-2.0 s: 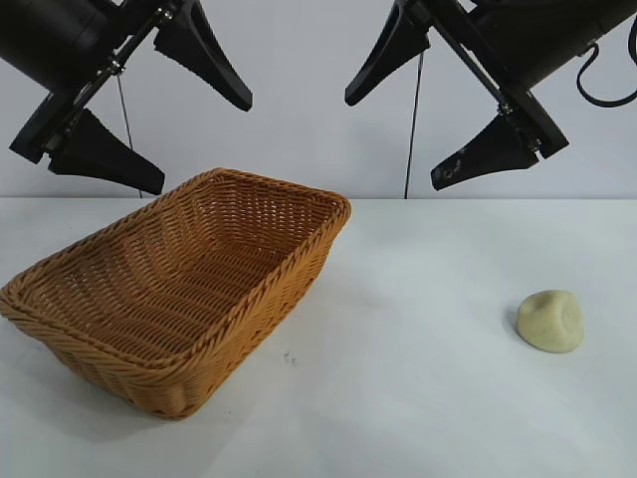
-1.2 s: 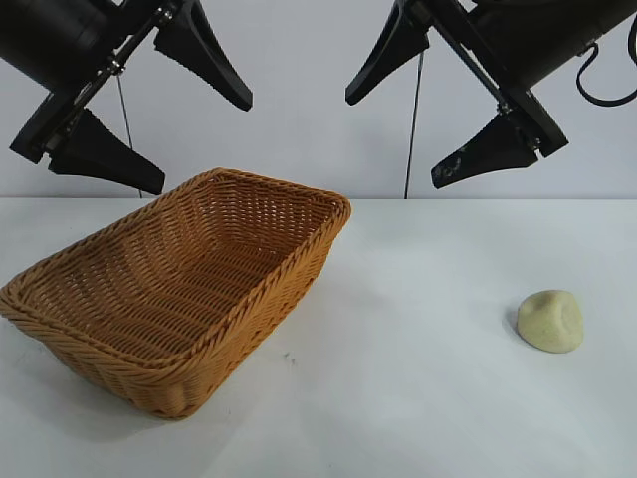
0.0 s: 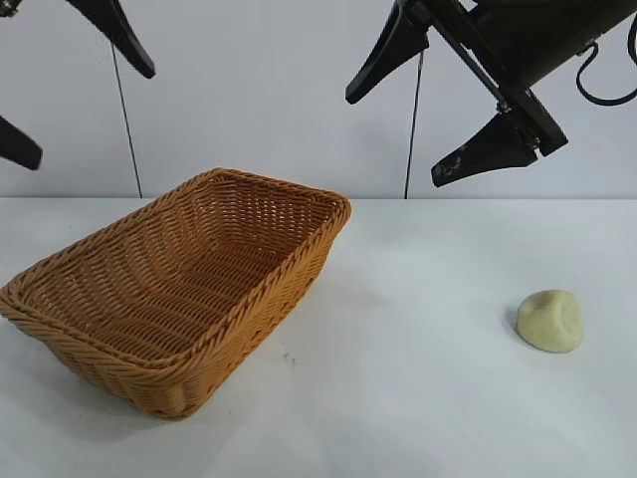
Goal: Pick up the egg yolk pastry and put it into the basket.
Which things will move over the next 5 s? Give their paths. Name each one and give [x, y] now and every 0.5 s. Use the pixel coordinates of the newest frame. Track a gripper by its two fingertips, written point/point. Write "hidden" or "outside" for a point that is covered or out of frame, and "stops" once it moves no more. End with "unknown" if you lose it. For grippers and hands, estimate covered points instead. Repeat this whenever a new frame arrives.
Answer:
wicker basket: [179, 289] [179, 289] [179, 289] [179, 289] [179, 289] [179, 289] [208, 292] [218, 262] [246, 271] [274, 282] [285, 302]
robot's left gripper: [67, 149]/[142, 90] outside/[88, 222] [2, 371]/[87, 296] [37, 369]/[112, 300] [59, 400]/[129, 335] [74, 408]/[140, 345] [97, 390]/[111, 377] [84, 323]/[96, 315] [122, 277]/[133, 272] [142, 281]/[153, 278] [157, 309]/[167, 306]

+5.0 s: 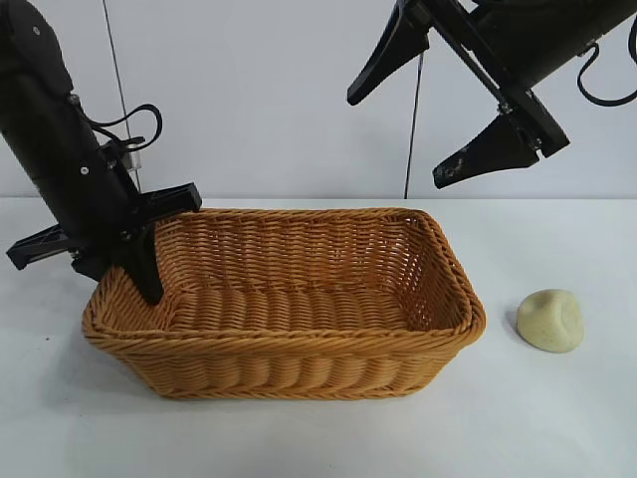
robot's left gripper: [157, 309]/[167, 306] [141, 322]/[189, 306] [132, 277]/[197, 258] [61, 168]/[127, 166] outside/[19, 156] outside outside stops
robot's right gripper: [370, 130]/[424, 180] [370, 130]/[424, 180] [370, 130]/[424, 180] [370, 130]/[424, 180] [370, 130]/[424, 180] [370, 130]/[424, 180] [370, 130]/[424, 180] [370, 130]/[424, 180] [381, 144]/[437, 189] [499, 161]/[571, 169] [574, 171]/outside

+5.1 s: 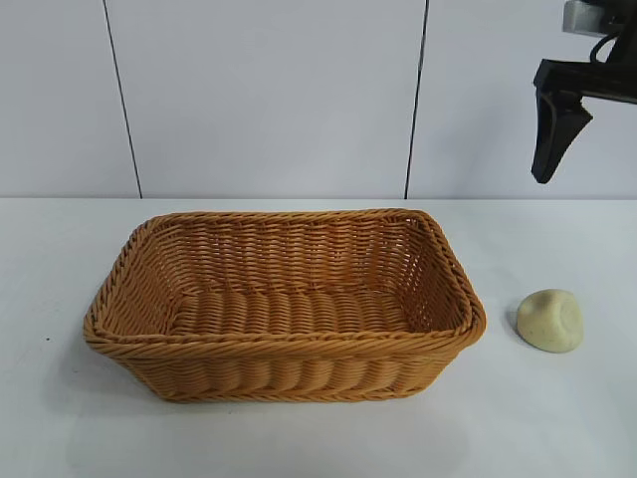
pale yellow egg yolk pastry: [549, 321] [549, 321] [549, 321] [554, 286] [555, 218] [508, 162] [367, 151] [318, 210] [282, 275] [266, 311] [266, 311]
robot's right gripper: [564, 187]/outside [530, 281]/[598, 293] [524, 320]/[587, 332] [561, 327]/[566, 328] [557, 235]/[559, 236] [558, 155]/[560, 156] [376, 154]/[378, 154] [272, 165]/[274, 165] [269, 283]/[271, 284] [256, 304]/[292, 306] [261, 254]/[326, 252]

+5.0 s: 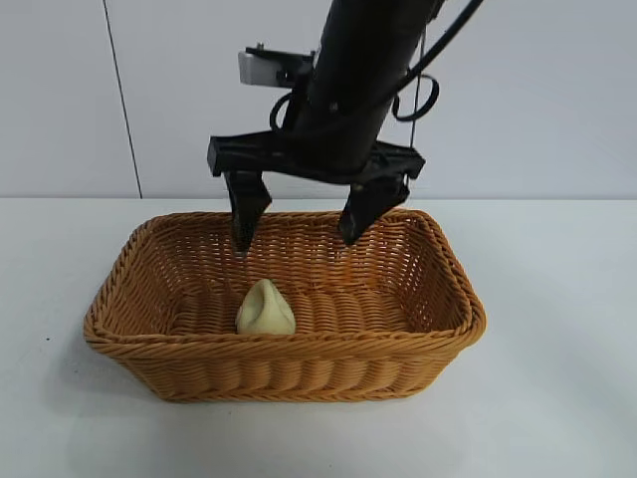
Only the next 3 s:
robot's right gripper: [261, 254]/[326, 252] [313, 150]/[378, 141] [454, 127]/[517, 123] [604, 122]/outside [604, 126]/outside outside outside

